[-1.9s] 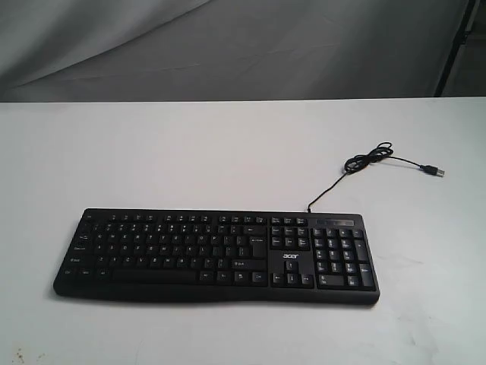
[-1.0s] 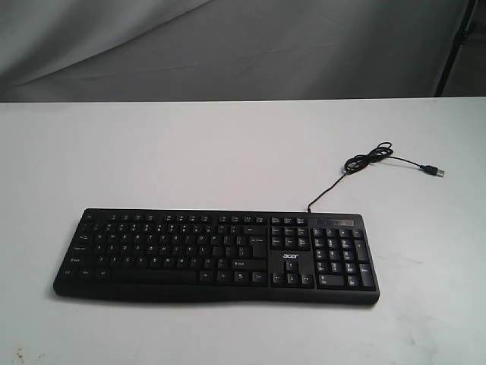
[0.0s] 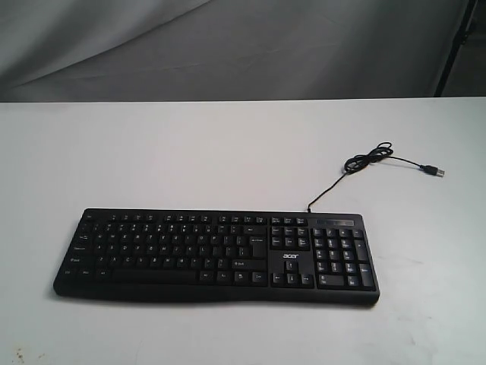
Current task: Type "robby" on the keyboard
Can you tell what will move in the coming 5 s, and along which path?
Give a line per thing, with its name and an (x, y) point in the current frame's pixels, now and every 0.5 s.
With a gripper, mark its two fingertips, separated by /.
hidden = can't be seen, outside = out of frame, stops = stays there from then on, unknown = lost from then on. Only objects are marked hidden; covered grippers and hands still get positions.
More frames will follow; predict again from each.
robot's right gripper: outside (275, 133)/(275, 133) (120, 194)/(120, 194) (123, 220)/(123, 220) (113, 223)/(113, 223) (128, 229)/(128, 229) (129, 231)/(129, 231) (131, 235)/(131, 235) (132, 236)/(132, 236) (133, 238)/(133, 238) (145, 214)/(145, 214)

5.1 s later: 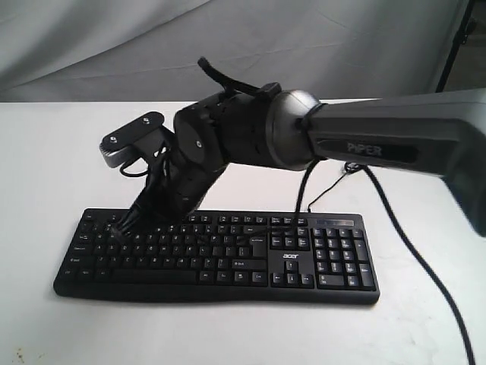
robot's right gripper: (158, 219)/(158, 219) (196, 232)/(196, 232) (195, 233)/(195, 233) (196, 230)/(196, 230) (198, 238)/(198, 238) (193, 223)/(193, 223) (154, 259)/(154, 259) (144, 262)/(144, 262) (153, 261)/(153, 261) (152, 261)/(152, 261) (148, 252)/(148, 252)

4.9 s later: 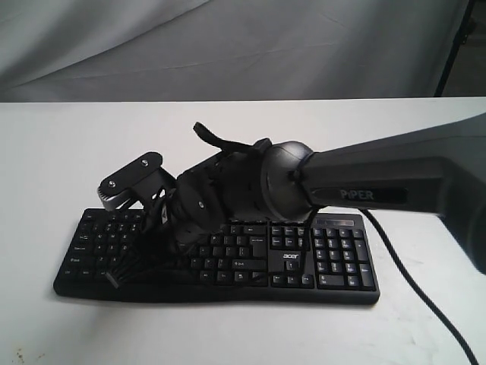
robot's right gripper: (148, 252)/(148, 252) (152, 261)/(152, 261) (150, 229)/(150, 229) (160, 230)/(160, 230) (159, 230)/(159, 230) (161, 238)/(161, 238) (160, 208)/(160, 208) (265, 214)/(265, 214) (292, 218)/(292, 218) outside outside

